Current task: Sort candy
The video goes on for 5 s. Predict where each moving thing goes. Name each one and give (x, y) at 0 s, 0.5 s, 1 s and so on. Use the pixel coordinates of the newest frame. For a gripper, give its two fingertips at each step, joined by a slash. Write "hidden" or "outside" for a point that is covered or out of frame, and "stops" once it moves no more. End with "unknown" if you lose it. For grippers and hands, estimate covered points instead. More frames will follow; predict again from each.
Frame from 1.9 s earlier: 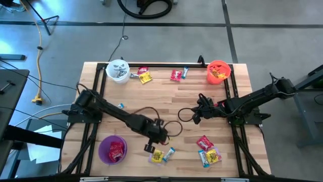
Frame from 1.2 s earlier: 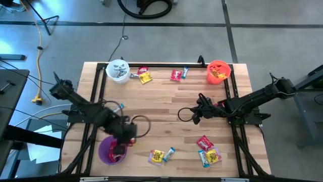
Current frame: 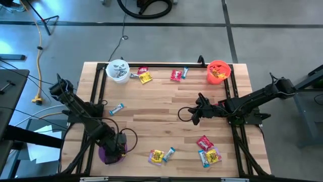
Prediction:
yellow candy packet: (213, 156) (213, 156) (213, 156) (212, 156) (210, 157) (203, 151) (189, 96) hidden (214, 70) hidden hidden
robot's left gripper: (113, 149)/(113, 152) (123, 143)/(124, 148) (151, 130)/(151, 130) (159, 134)/(159, 134) (159, 133)/(159, 133) (157, 117)/(157, 117) (157, 111)/(157, 111) (148, 88)/(148, 88) (143, 77)/(143, 77) (139, 69)/(139, 69) (134, 67)/(134, 67)
robot's right gripper: (188, 111)/(188, 111) (195, 132)/(195, 132) (205, 153)/(205, 153) (213, 157)/(217, 153) (213, 158)/(214, 156) (205, 146)/(205, 145) (194, 96)/(194, 96) (217, 65)/(217, 65) (217, 67)/(217, 67) (216, 70)/(219, 71) (202, 71)/(207, 70)

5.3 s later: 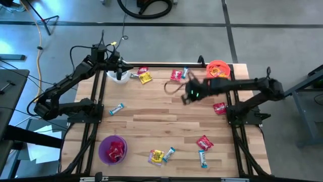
blue and silver candy bar: (117, 109) (117, 109) (117, 109) (117, 109) (117, 110) (120, 104) (123, 87) (120, 72) stops
robot's left gripper: (133, 67)/(133, 67) (126, 87)/(126, 87) (120, 98)/(120, 99) (119, 103)/(122, 107) (120, 105)/(121, 108) (123, 103)/(123, 103) (121, 68)/(121, 68) (120, 63)/(120, 63) (119, 65)/(122, 66) (137, 66)/(139, 68) (143, 78)/(145, 81)
robot's right gripper: (189, 97)/(189, 97) (185, 105)/(185, 105) (185, 87)/(185, 87) (186, 83)/(186, 83) (186, 83)/(186, 83) (186, 83)/(186, 83) (185, 83)/(185, 83) (185, 82)/(185, 82) (182, 79)/(182, 79) stops

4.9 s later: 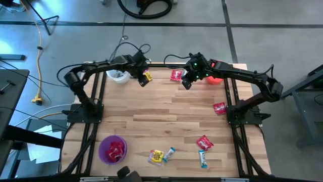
yellow candy packet: (145, 77) (145, 77) (145, 77) (148, 78) (148, 79) (150, 79) (153, 79) (158, 75) (164, 68) (171, 66) (171, 65)
robot's left gripper: (143, 77)/(145, 80) (141, 79)/(144, 83) (144, 81)/(145, 83) (150, 79)/(150, 79) (149, 77)/(150, 79) (147, 80)/(149, 83) (151, 83)/(151, 84) (159, 78)/(159, 78) (164, 71)/(164, 71) (173, 67)/(173, 67) (174, 66)/(174, 66)
robot's right gripper: (182, 79)/(182, 79) (182, 79)/(182, 79) (182, 79)/(182, 79) (182, 79)/(182, 79) (181, 79)/(181, 79) (181, 79)/(181, 79) (181, 79)/(181, 79) (179, 77)/(179, 77) (173, 73)/(173, 73) (171, 63)/(175, 62) (173, 61)/(173, 61)

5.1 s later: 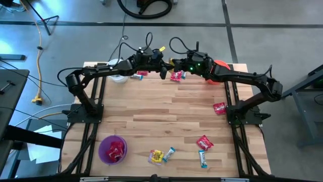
yellow candy packet: (171, 65) (188, 62) (210, 65) (212, 68) (214, 71) (215, 71) (215, 71) (215, 71) (215, 71) hidden hidden
red candy packet: (176, 75) (176, 75) (176, 75) (176, 75) (176, 75) (176, 75) (176, 75) (176, 75) (175, 74) (169, 71) (163, 68)
robot's left gripper: (174, 66)/(174, 66) (173, 68)/(174, 70) (167, 73)/(167, 73) (165, 72)/(165, 72) (163, 72)/(163, 72) (162, 77)/(162, 77) (163, 80)/(163, 80) (163, 80)/(163, 80) (163, 80)/(163, 80) (160, 74)/(161, 75) (159, 68)/(161, 69)
robot's right gripper: (173, 61)/(173, 61) (184, 54)/(184, 54) (220, 60)/(220, 60) (218, 65)/(218, 65) (212, 59)/(218, 58) (179, 68)/(183, 66) (178, 74)/(183, 72) (177, 75)/(182, 73) (177, 73)/(177, 73) (171, 63)/(171, 63) (165, 63)/(165, 63)

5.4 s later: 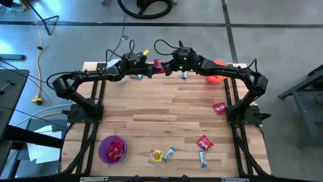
red candy packet: (159, 66) (156, 67) (136, 100) (121, 138) (115, 150) stops
robot's left gripper: (160, 69)/(161, 69) (156, 70)/(156, 70) (136, 102)/(136, 102) (115, 147)/(115, 147) (108, 148)/(109, 149) (112, 143)/(114, 145) (128, 100)/(128, 100) (139, 82)/(139, 82) (140, 78)/(140, 82) (140, 78)/(139, 82) (142, 80)/(142, 80)
robot's right gripper: (162, 64)/(162, 64) (162, 63)/(165, 61) (173, 56)/(176, 54) (178, 56)/(178, 55) stops

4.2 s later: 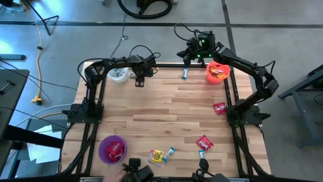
blue and silver candy bar: (136, 76) (137, 76) hidden hidden (119, 65) (116, 69) (116, 69) (116, 69) (117, 69) (118, 69) hidden
robot's left gripper: (141, 75)/(141, 80) (140, 79)/(140, 82) (144, 78)/(144, 78) (136, 63)/(136, 63) (126, 61)/(126, 61) (122, 65)/(122, 65) (121, 66)/(121, 66) (120, 65)/(122, 66) (118, 56)/(119, 57) (134, 59)/(134, 59) (138, 73)/(138, 73)
robot's right gripper: (177, 54)/(177, 54) (177, 54)/(177, 54) (177, 54)/(177, 54) (177, 54)/(177, 54) (177, 53)/(177, 53) (177, 53)/(177, 53) (177, 53)/(177, 53) (177, 53)/(177, 53) (177, 52)/(177, 52) (175, 58)/(175, 58) (178, 71)/(178, 71)

